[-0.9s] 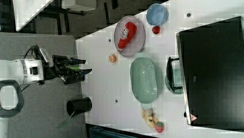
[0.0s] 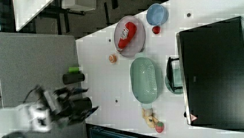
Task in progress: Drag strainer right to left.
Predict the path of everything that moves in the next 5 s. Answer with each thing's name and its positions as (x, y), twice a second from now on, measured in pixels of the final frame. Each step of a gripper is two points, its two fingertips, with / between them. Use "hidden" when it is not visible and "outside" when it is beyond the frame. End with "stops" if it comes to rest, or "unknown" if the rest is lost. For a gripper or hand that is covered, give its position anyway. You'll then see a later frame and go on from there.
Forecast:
green oval strainer: (146, 80) (146, 80) (146, 80) (144, 81) (139, 81) (133, 82) (125, 82) (118, 83) (112, 84) (106, 84) (104, 84)
black robot gripper: (88, 90)/(98, 107) (111, 82)/(119, 98) (135, 74)/(139, 89) (140, 73)/(143, 87) (137, 75)/(140, 89) (131, 77)/(134, 90) (124, 77)/(126, 91) (118, 78)/(119, 91) (112, 79)/(113, 91) (107, 79)/(108, 91) (98, 75)/(99, 89)

